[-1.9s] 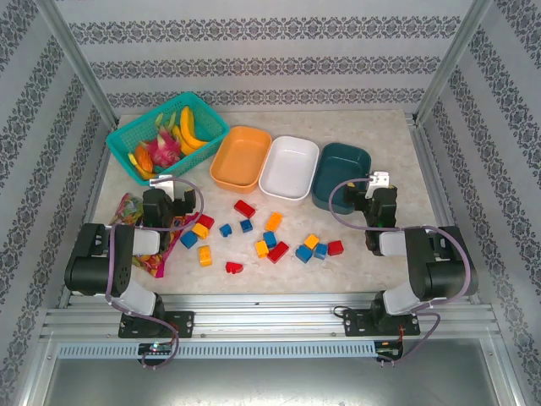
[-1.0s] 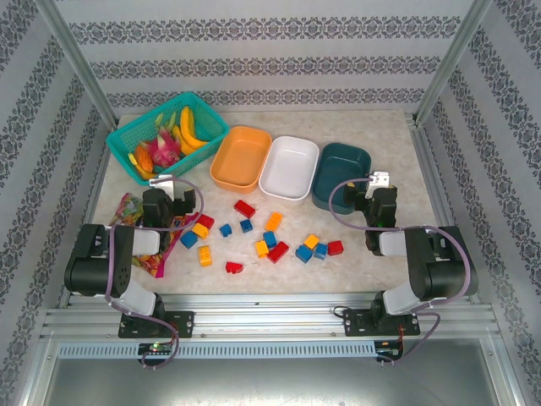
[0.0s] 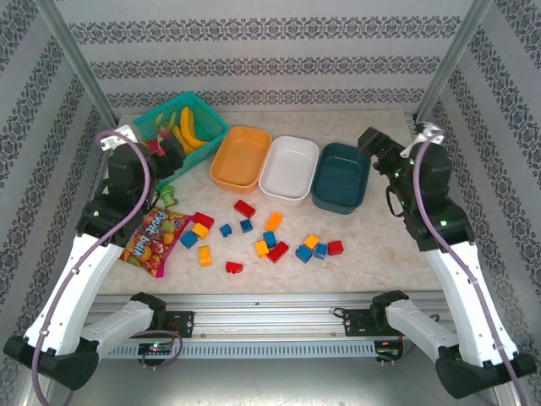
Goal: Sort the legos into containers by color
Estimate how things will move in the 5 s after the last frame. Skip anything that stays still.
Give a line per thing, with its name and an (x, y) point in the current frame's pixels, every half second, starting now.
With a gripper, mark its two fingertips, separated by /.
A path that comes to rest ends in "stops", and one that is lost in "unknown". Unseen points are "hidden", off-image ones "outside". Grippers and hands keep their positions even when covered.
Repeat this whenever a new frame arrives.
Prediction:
red square lego: (335, 248) (335, 248) (335, 248) (334, 248) (334, 240) (334, 206) (334, 175) stops
robot's left gripper: (138, 157)/(171, 141) (177, 194)/(208, 182) (218, 220)/(248, 217) (228, 219)/(258, 216) (245, 225)/(272, 224) (248, 210)/(276, 209) (237, 173)/(265, 163) (231, 179)/(258, 168) (194, 205)/(222, 194) (172, 250)/(198, 242) (177, 247)/(196, 238)
robot's right gripper: (370, 132)/(398, 149) (357, 186)/(379, 203) (336, 234)/(350, 253) (333, 239)/(340, 256) (334, 243)/(337, 252) (338, 199)/(343, 207) (334, 171)/(339, 178) (331, 167)/(341, 180) (310, 148)/(327, 154) (282, 233)/(299, 228) (281, 234)/(298, 230)

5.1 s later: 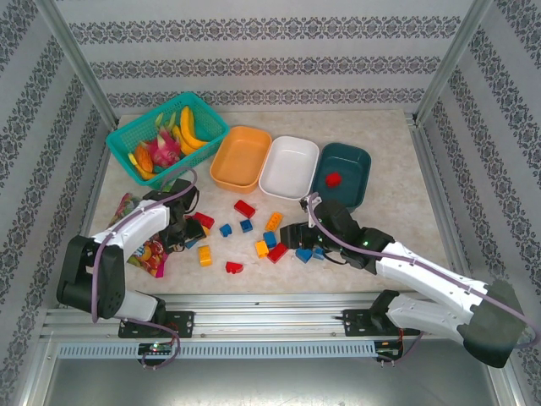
blue square lego: (188, 239) (188, 239) (189, 239) (189, 240) hidden hidden hidden (241, 160) stops
robot's left gripper: (177, 248)/(198, 240) (179, 242)/(200, 233) (179, 244)/(198, 235) (181, 246)/(196, 240) (186, 236)/(198, 232) (208, 175)/(220, 170) (231, 158)/(242, 155) (232, 163)/(248, 158) (233, 150)/(254, 144) (224, 200)/(248, 196) (213, 214)/(237, 210)
robot's right gripper: (281, 233)/(298, 229) (283, 232)/(300, 229) (286, 229)/(303, 227) (278, 227)/(295, 224) (273, 223)/(289, 220) (268, 185)/(286, 184) (300, 161)/(325, 171) (319, 181)/(346, 195) (325, 205)/(348, 219) (312, 224)/(334, 234) (307, 229)/(325, 239)

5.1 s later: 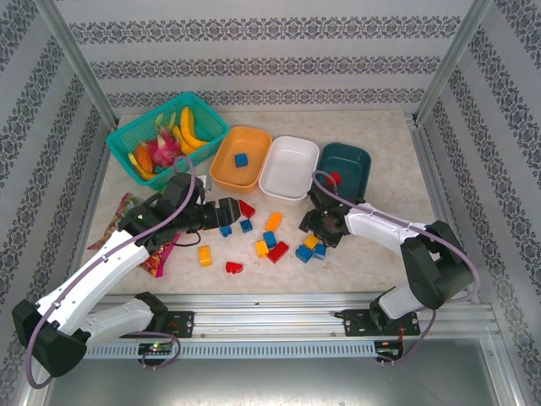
yellow square lego: (311, 241) (310, 242) (308, 237) (293, 200) (288, 184) (287, 179) stops
robot's left gripper: (213, 215)/(237, 210) (214, 214)/(238, 210) (220, 218)/(244, 214) (221, 194)/(245, 184) (221, 172)/(243, 158) (217, 177)/(240, 164) (200, 190)/(225, 179) (192, 214)/(217, 205) (199, 233)/(224, 225) (193, 241)/(217, 232) (166, 257)/(188, 245)
robot's right gripper: (307, 229)/(324, 239) (304, 236)/(319, 247) (307, 237)/(315, 243) (291, 191)/(300, 195) (285, 174)/(293, 177) (280, 167)/(298, 173) (284, 151)/(304, 155) (293, 196)/(312, 196) (302, 218)/(321, 218) (295, 229)/(313, 229) (245, 246)/(264, 240)

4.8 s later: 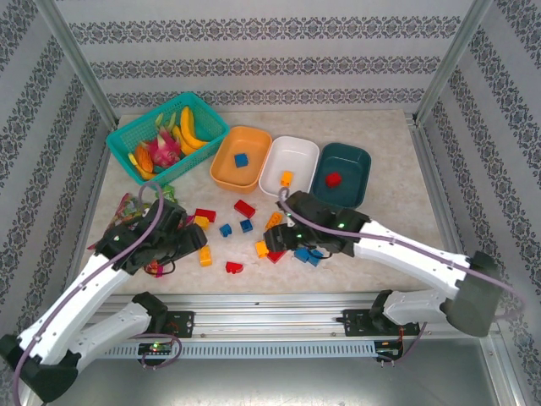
long yellow lego: (205, 255) (205, 255) hidden hidden hidden (287, 161) stops
robot's left gripper: (178, 250)/(201, 240) (151, 268)/(171, 255) (144, 278)/(163, 265) (147, 279)/(167, 267) (192, 235)/(214, 226) (222, 195)/(244, 185) (211, 193)/(233, 183) (194, 193)/(217, 183) (183, 228)/(207, 220) (190, 225)/(210, 222) (216, 223)/(233, 224)
robot's right gripper: (270, 240)/(288, 236) (209, 258)/(228, 250) (198, 261)/(217, 254) (205, 254)/(213, 251) (262, 180)/(270, 180) (282, 159)/(289, 160) (281, 158)/(295, 161) (267, 143)/(283, 145) (263, 209)/(281, 206) (259, 224)/(278, 221) (260, 224)/(278, 221)

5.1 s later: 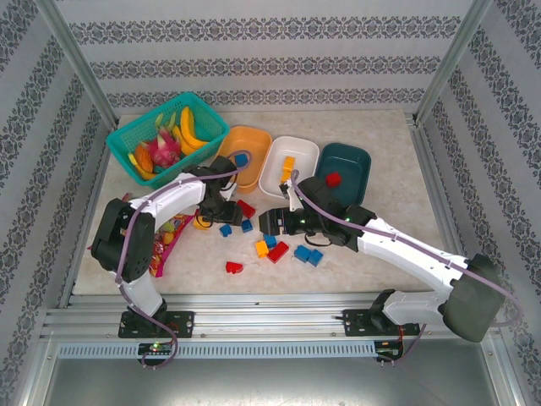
small blue lego: (226, 230) (226, 231) (224, 226) (226, 203) (229, 175) (241, 177) stops
robot's left gripper: (219, 222)/(235, 224) (223, 228)/(233, 232) (223, 228)/(229, 230) (232, 166)/(238, 166) (226, 174)/(234, 175) (218, 164)/(238, 164) (189, 207)/(212, 203) (168, 229)/(191, 220) (152, 252)/(174, 238) (152, 253)/(173, 239) (196, 213)/(217, 203)
robot's right gripper: (260, 223)/(279, 220) (271, 221)/(289, 220) (271, 221)/(290, 220) (279, 186)/(297, 190) (283, 180)/(300, 186) (284, 185)/(302, 190) (254, 210)/(272, 205) (233, 267)/(248, 250) (227, 277)/(238, 260) (235, 269)/(237, 264) (292, 185)/(298, 184)

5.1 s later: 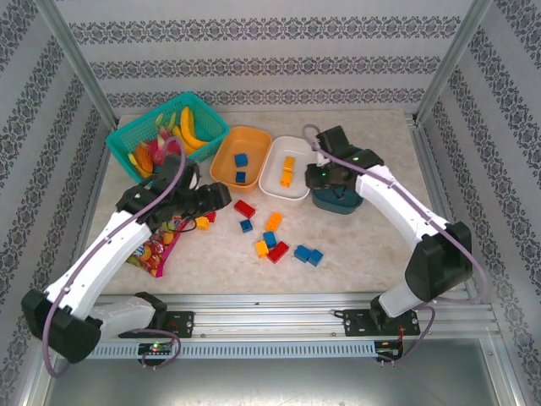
robot's left gripper: (207, 207)/(228, 199) (237, 193)/(258, 188) (255, 185)/(275, 181) (242, 176)/(264, 173) (207, 182)/(232, 177) (186, 220)/(209, 213) (189, 222)/(213, 220) (195, 219)/(214, 220) (199, 218)/(216, 218) (193, 218)/(213, 218) (198, 221)/(212, 221)
robot's right gripper: (310, 181)/(315, 180) (325, 196)/(330, 197) (319, 195)/(330, 198) (319, 167)/(335, 169) (296, 179)/(314, 175) (278, 223)/(299, 216) (277, 225)/(298, 219) (273, 226)/(293, 220) stops

